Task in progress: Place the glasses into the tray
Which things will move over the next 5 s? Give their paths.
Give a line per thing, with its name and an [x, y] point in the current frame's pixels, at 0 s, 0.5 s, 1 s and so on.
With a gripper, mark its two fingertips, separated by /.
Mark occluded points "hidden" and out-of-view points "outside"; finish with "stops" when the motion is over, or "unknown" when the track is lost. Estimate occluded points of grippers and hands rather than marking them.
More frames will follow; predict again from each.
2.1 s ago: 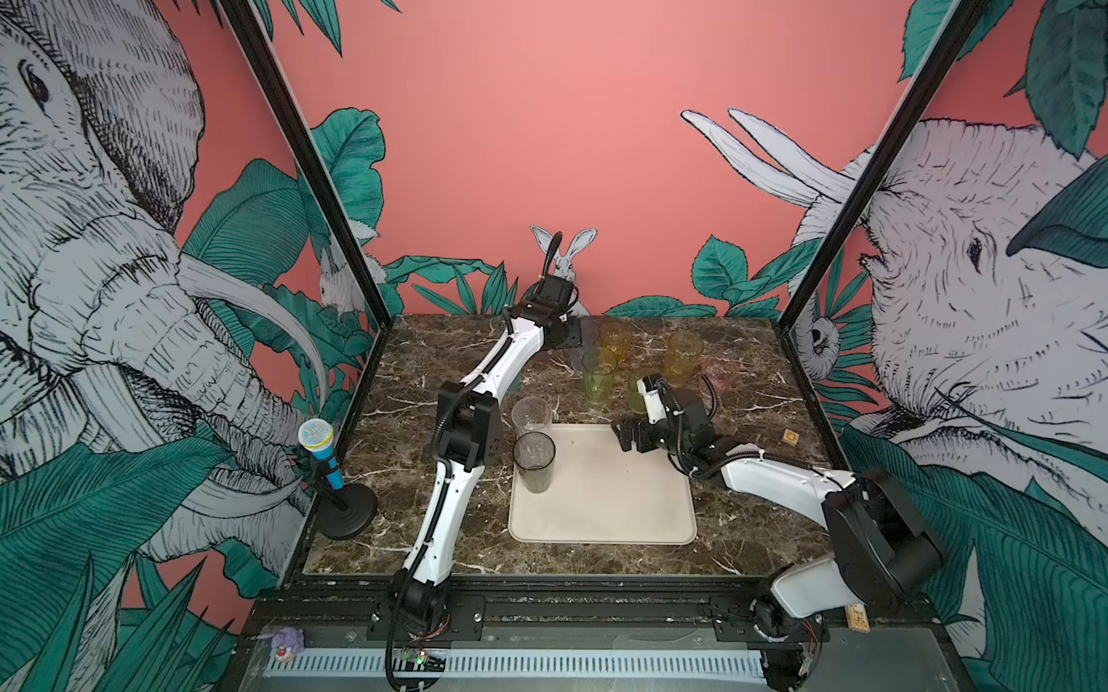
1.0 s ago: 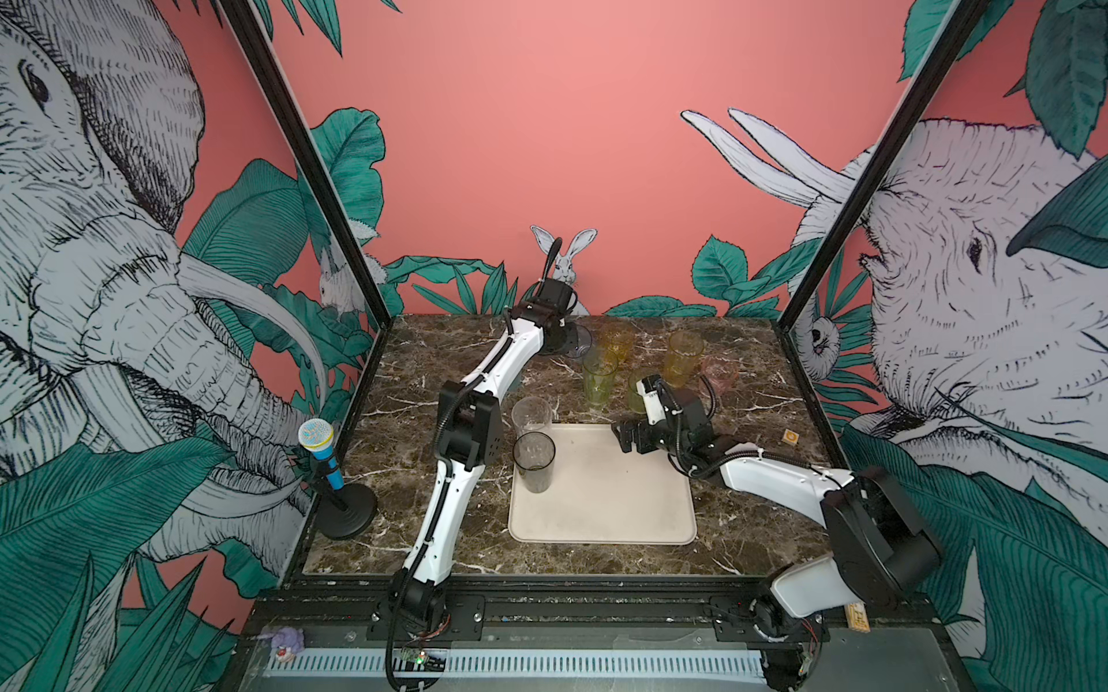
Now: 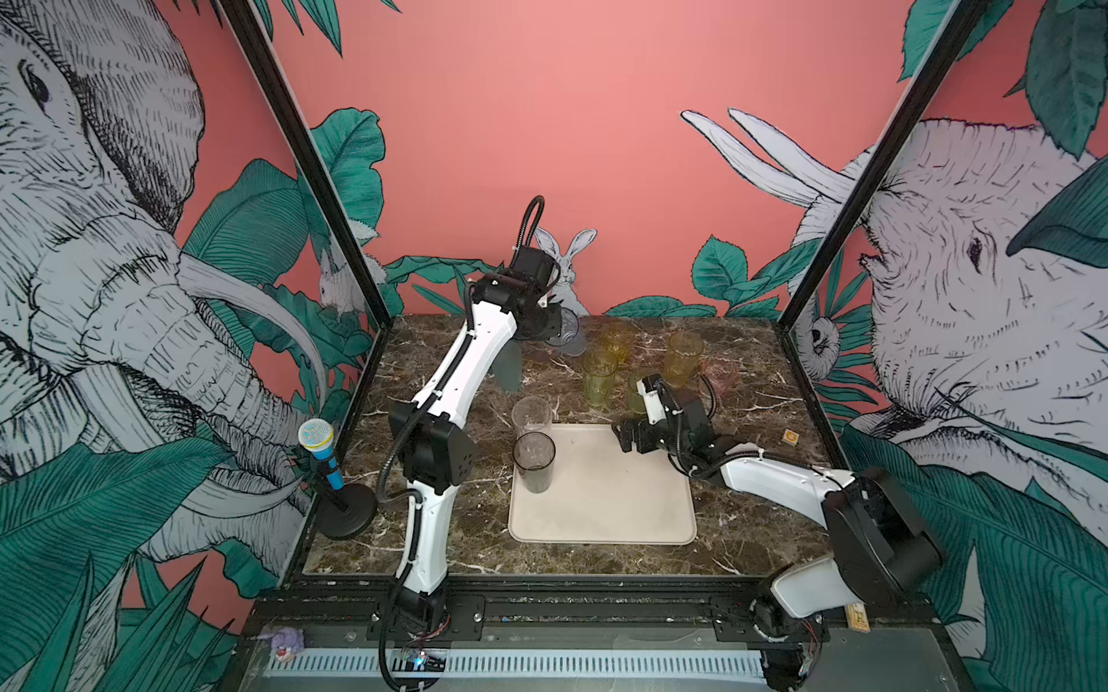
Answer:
blue translucent glass: [566, 334] [549, 352] [552, 392] [557, 425] [544, 467] [530, 502] stops
left gripper: [559, 330]/[551, 336] [538, 347]/[529, 354] [541, 388]/[530, 395] [544, 425]/[533, 432] [532, 469]/[521, 477] [523, 498]/[512, 505] [527, 504]/[517, 511] stops

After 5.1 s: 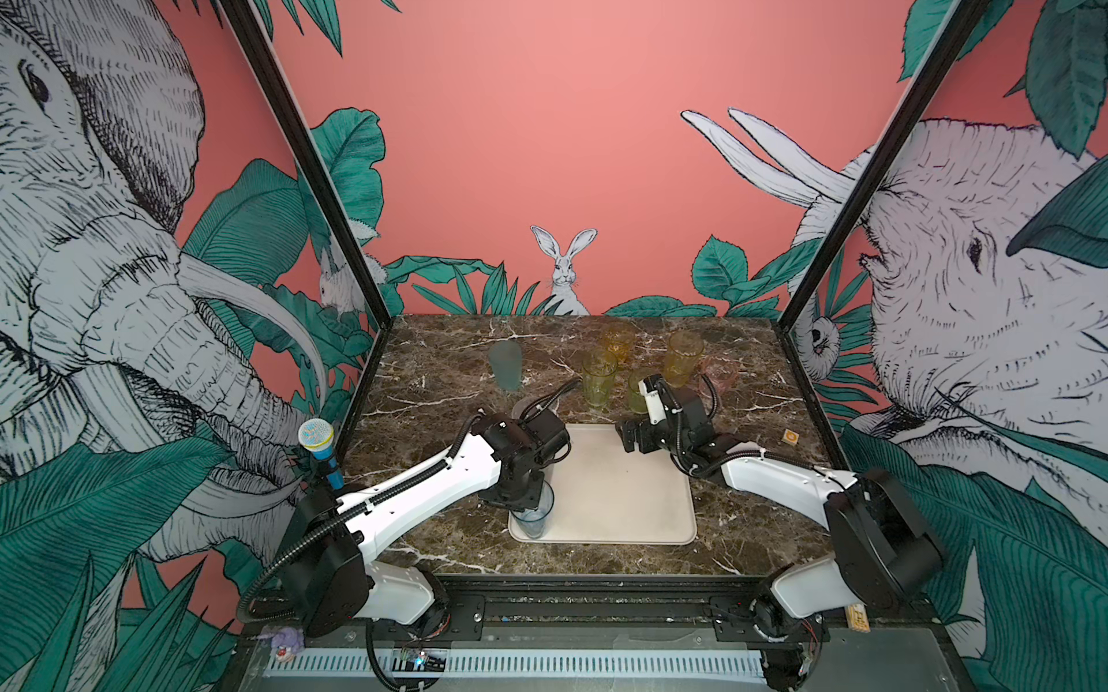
left gripper: [532, 502]/[519, 509] [535, 494]/[516, 501] [530, 476]/[511, 482] [514, 462]/[495, 467] [508, 463]/[488, 466] [498, 472]/[479, 473] [494, 480]/[475, 482] [488, 485]/[469, 486] [482, 488]/[463, 490] stops
right gripper: [627, 452]/[618, 426] [627, 452]/[618, 426] [627, 449]/[619, 424] [630, 435]/[621, 411] [627, 406]/[618, 382] [616, 383]/[607, 360] [608, 376]/[602, 355] stops

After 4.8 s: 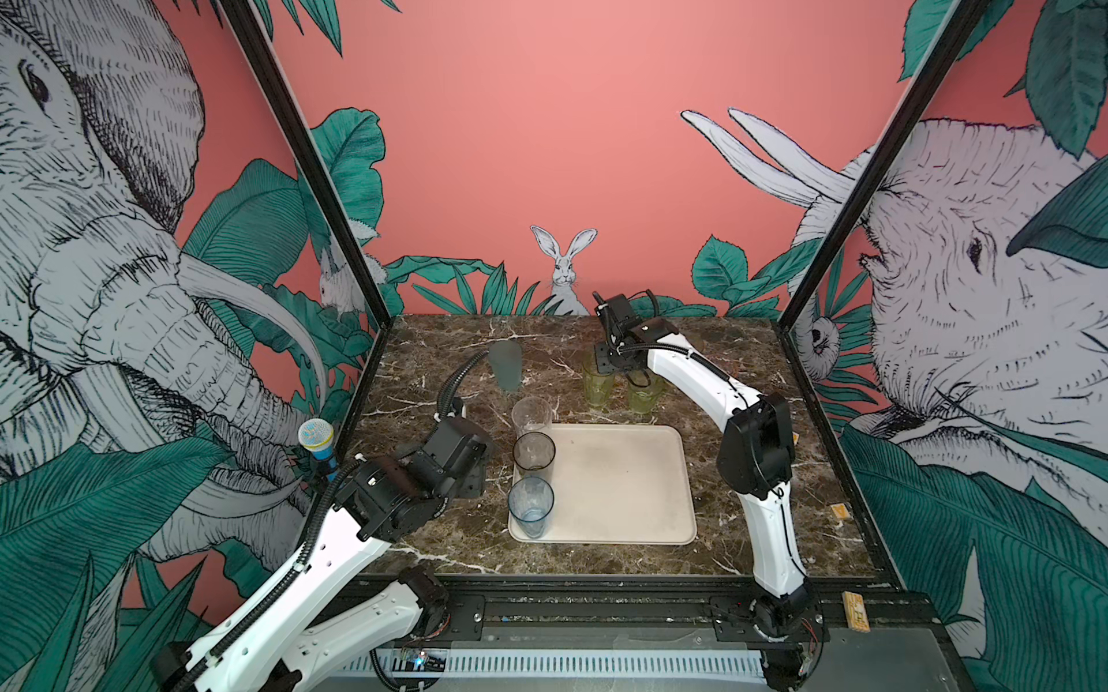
tall green glass: [597, 379] [597, 379] [592, 381] [594, 377] [596, 376] [597, 396] [597, 413] [597, 426] stops
right gripper: [601, 372]/[597, 355] [602, 374]/[599, 362] [602, 375]/[599, 367] [606, 376]/[602, 367] [612, 374]/[606, 365] [613, 393]/[608, 384] [614, 412]/[609, 403] [615, 424]/[609, 415] stops

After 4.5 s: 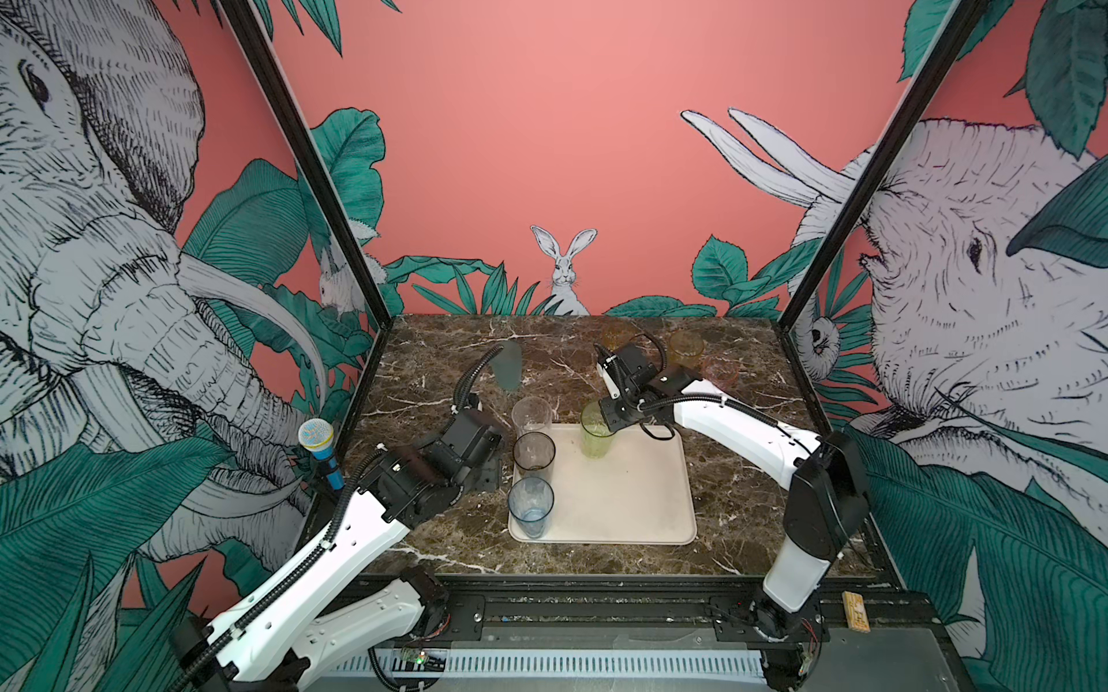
left gripper: [495, 486]/[476, 488] [496, 486]/[477, 488] [497, 486]/[478, 488] [497, 486]/[478, 488] [497, 486]/[478, 488] [500, 479]/[480, 480] [504, 469]/[483, 471] [507, 460]/[487, 462] stops
right gripper: [613, 431]/[608, 422] [612, 430]/[607, 421] [611, 429]/[606, 421] [611, 428]/[605, 418] [611, 426]/[604, 416] [593, 407]/[586, 394] [571, 383]/[563, 367] [549, 360]/[540, 341] [533, 361]/[528, 342] [521, 362]/[518, 344] [521, 365]/[518, 348]

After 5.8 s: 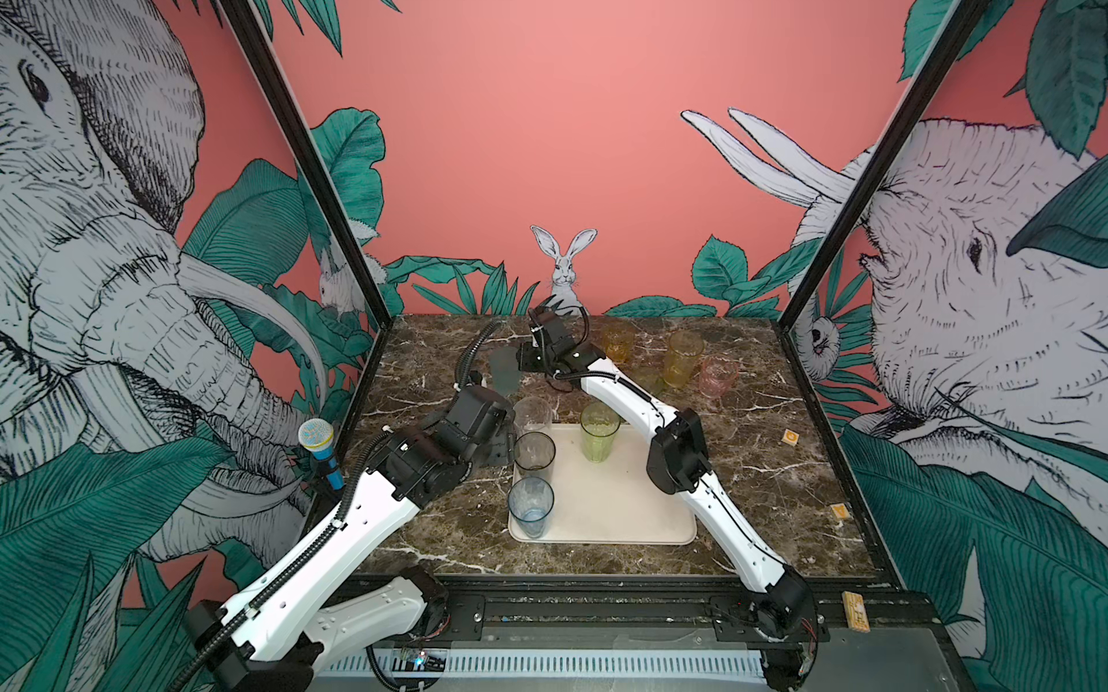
frosted teal glass: [504, 368] [507, 366] [511, 363] [514, 360] [533, 355] [563, 350] [599, 358] [645, 374] [671, 408] [670, 447] [644, 462]
right gripper: [521, 368]/[519, 356] [525, 368]/[522, 356] [528, 367]/[525, 355] [532, 367]/[528, 355] [550, 363]/[547, 351] [582, 360]/[578, 348] [619, 368]/[614, 356] [668, 387]/[662, 374] [692, 423]/[686, 411] [689, 460]/[682, 448] [663, 473]/[656, 461]

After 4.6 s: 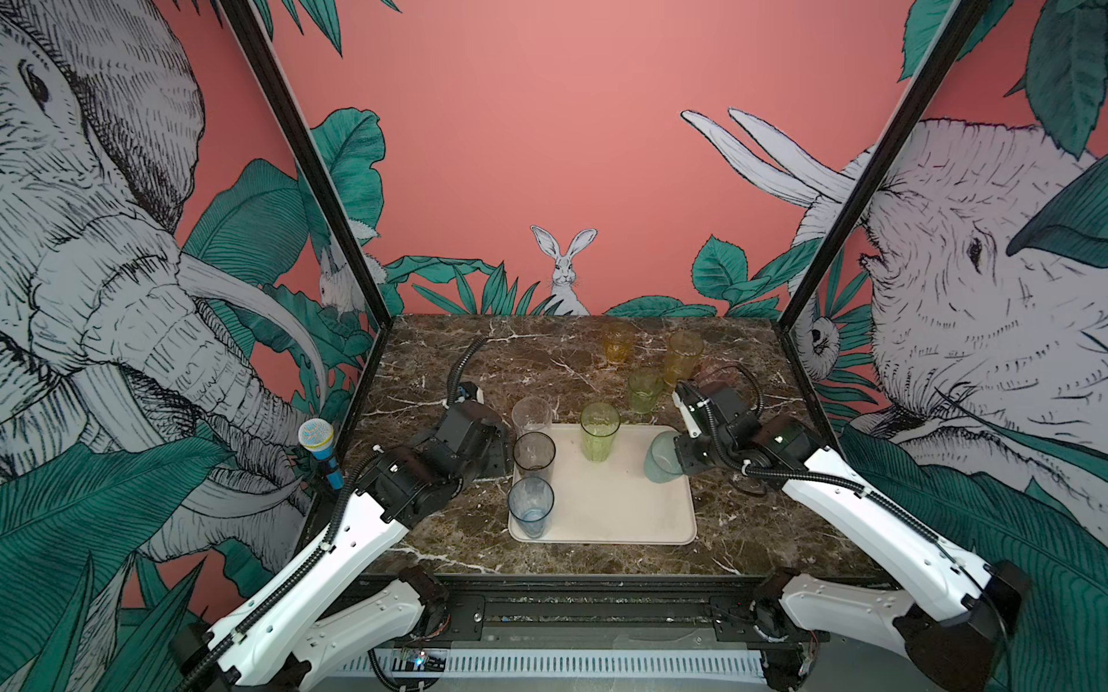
frosted teal glass: [667, 455] [639, 464] [621, 472] [611, 474] [602, 475] [598, 472] stops
right gripper: [686, 467]/[679, 455] [658, 474]/[651, 462] [637, 483]/[630, 471] [625, 484]/[618, 472] [616, 483]/[609, 471] [611, 480]/[604, 466] [613, 475]/[603, 457] [620, 470]/[609, 446] [636, 449]/[625, 422] [663, 404]/[657, 378] [684, 372]/[682, 346]

